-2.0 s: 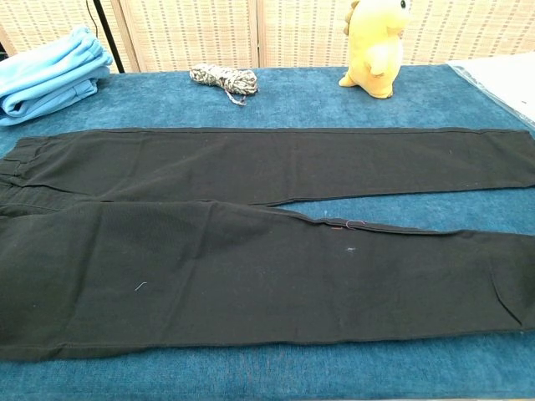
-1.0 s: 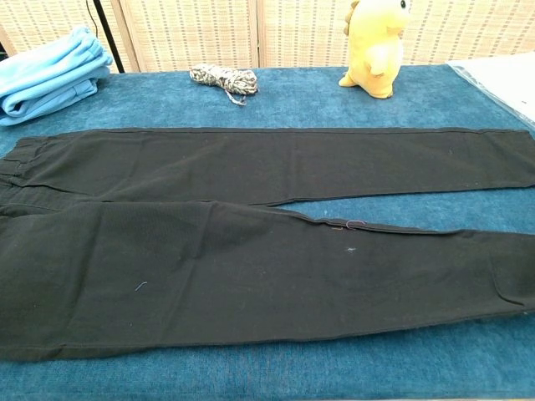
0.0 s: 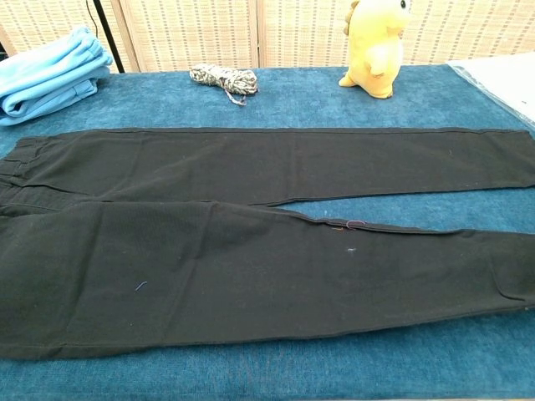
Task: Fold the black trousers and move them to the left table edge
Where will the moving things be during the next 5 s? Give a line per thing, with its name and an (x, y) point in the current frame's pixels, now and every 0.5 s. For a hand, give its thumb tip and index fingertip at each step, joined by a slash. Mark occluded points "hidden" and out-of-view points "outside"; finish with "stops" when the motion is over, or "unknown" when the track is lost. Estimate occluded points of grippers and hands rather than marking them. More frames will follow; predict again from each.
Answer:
black trousers: (247, 231) (247, 231) (246, 226) (246, 206) (246, 192) (246, 177) (246, 169) (246, 169) stops
left robot hand: outside outside outside outside (2, 163)/(4, 154) (7, 148)/(8, 140) (20, 140)/(20, 132) (26, 138)/(26, 129) (29, 132)/(29, 124) (35, 129)/(35, 121) (37, 127)/(36, 118)
right robot hand: outside outside outside outside outside outside (521, 134)/(522, 125) (506, 126)/(508, 118) (511, 119)/(513, 112) (511, 123)/(513, 116) (503, 121)/(504, 114)

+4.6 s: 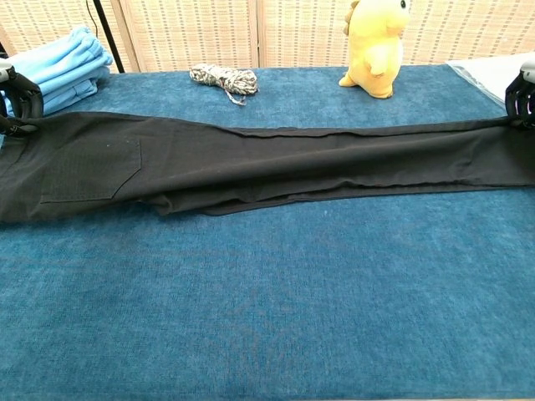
left robot hand: (36, 129)/(36, 120) (37, 126)/(36, 118) (39, 127)/(37, 118) (43, 123)/(41, 114) (47, 124)/(50, 110) (50, 136)/(59, 60) (26, 149)/(54, 54) (12, 180)/(30, 89) (0, 206)/(10, 119) (0, 213)/(8, 130) (5, 214)/(21, 146)
right robot hand: (511, 124)/(512, 117) (501, 120)/(502, 113) (505, 126)/(498, 78) (514, 115)/(502, 44) outside outside outside outside outside outside outside

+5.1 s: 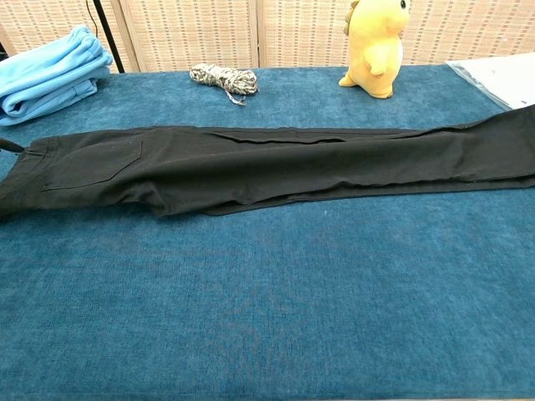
black trousers: (255, 167) (255, 167) (253, 166) (241, 168) (205, 172) (167, 175) (159, 180) (180, 171) (199, 161) (235, 154) (280, 154)
left robot hand: (7, 214)/(24, 150) (15, 209)/(33, 160) (15, 189)/(31, 165) outside outside outside outside outside (99, 55)/(120, 30) (186, 60)/(208, 33) (280, 57)/(304, 39)

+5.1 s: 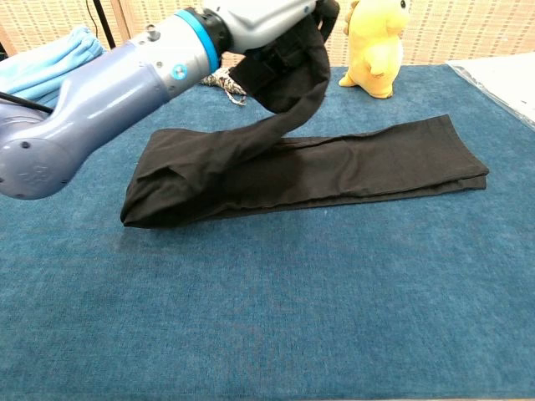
black trousers: (289, 155) (303, 158) (294, 175) (294, 175) (294, 175) (294, 175) (294, 175) (294, 174) (292, 174) (262, 174) (182, 178)
left robot hand: (299, 57)/(323, 40) (343, 69)/(362, 48) (365, 81)/(403, 0) (261, 94)/(301, 6) (140, 147)/(193, 42) (120, 191)/(177, 106) (145, 215)/(203, 141) (152, 216)/(209, 158) (148, 204)/(183, 180) (109, 195)/(140, 175) (18, 179)/(47, 169)

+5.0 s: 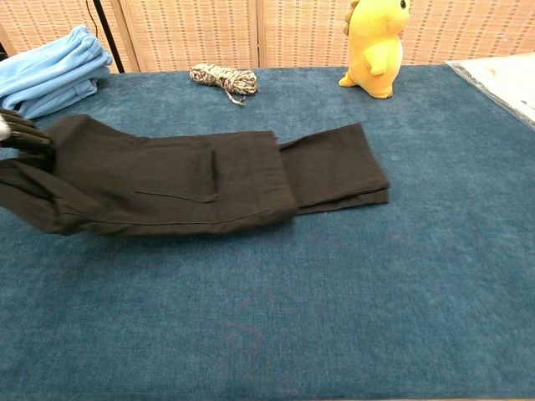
black trousers: (182, 178) (117, 182) (139, 188) (171, 185) (201, 186) (211, 184) (214, 184) (214, 184) (214, 184) (216, 183) (223, 182)
left robot hand: (18, 179)/(47, 169) outside (0, 155)/(23, 144) (114, 156)/(143, 139) (202, 166)/(230, 149) (241, 170)/(283, 124) (242, 158)/(309, 51) (156, 170)/(212, 62) (93, 218)/(152, 129) (120, 231)/(183, 150) (153, 227)/(215, 150)

